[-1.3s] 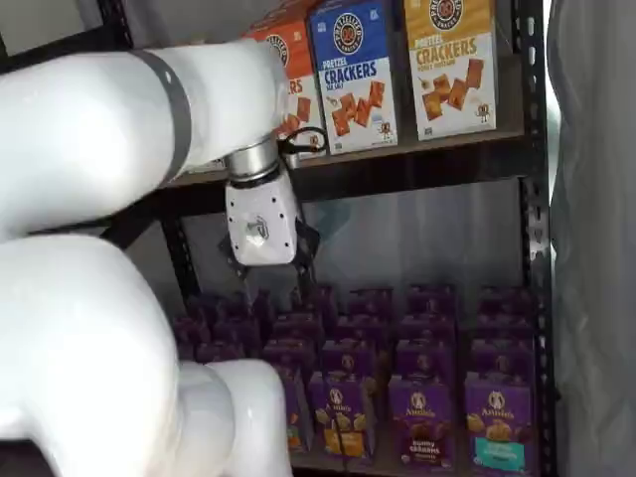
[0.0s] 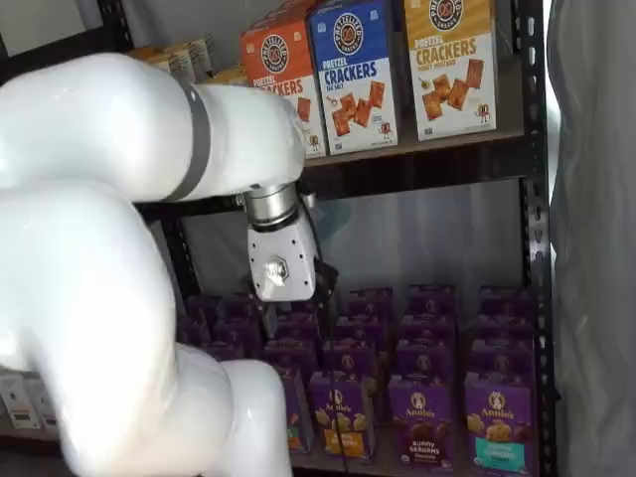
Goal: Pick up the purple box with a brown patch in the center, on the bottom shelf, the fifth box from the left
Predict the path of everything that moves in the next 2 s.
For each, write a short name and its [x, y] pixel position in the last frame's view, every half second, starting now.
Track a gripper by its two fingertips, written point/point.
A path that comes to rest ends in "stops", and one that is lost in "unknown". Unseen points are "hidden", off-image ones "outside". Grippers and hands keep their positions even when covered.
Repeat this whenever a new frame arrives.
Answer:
gripper: [276, 328]/[323, 327] [291, 353]/[337, 355] [309, 378]/[353, 380] [330, 394]/[371, 395] [345, 397]/[386, 398]

